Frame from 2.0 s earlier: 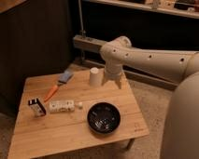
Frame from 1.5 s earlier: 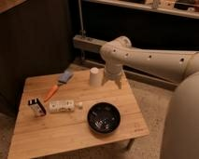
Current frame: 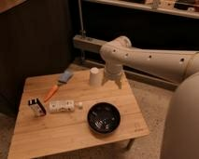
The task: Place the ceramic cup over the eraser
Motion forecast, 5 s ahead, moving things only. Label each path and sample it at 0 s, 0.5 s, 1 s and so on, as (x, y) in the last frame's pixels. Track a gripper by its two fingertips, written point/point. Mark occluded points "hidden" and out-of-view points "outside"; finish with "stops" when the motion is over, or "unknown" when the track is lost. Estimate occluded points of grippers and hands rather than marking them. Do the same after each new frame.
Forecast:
robot's right gripper: (103, 83)/(121, 86) (106, 68)/(123, 72) (99, 53)/(114, 59) (91, 57)/(106, 61) (90, 61)/(105, 64) (89, 64)/(104, 66) (87, 69)/(102, 70) (87, 71)/(101, 72) (87, 73)/(100, 73) (94, 73)/(96, 74) (95, 65)/(97, 65)

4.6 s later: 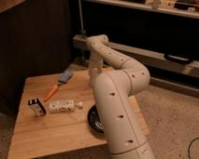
white ceramic cup: (95, 77) (91, 77) (88, 76) (84, 78) (75, 80) (60, 79) (42, 77) (28, 76) (26, 82) (24, 89) (25, 95)
robot's right gripper: (95, 73)/(96, 73) (95, 64)/(96, 64) (90, 69)/(91, 69) (88, 72)/(89, 72) (80, 73)/(81, 73) (62, 63)/(64, 63) (32, 58)/(34, 57) (26, 66)/(27, 65) (23, 72)/(24, 71) (20, 77)/(21, 76) (21, 84)/(23, 83)

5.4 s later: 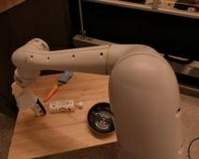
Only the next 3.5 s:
white ceramic cup: (26, 98) (29, 99) (31, 98) (32, 100) (34, 103) (33, 105) (35, 107) (35, 108)
robot's right gripper: (22, 87)/(24, 86) (25, 88)/(27, 87) (29, 88)/(30, 87) (29, 90)/(30, 89) (30, 93)/(32, 92) (29, 95)/(33, 93) (24, 102)/(39, 91) (21, 104)/(42, 90)

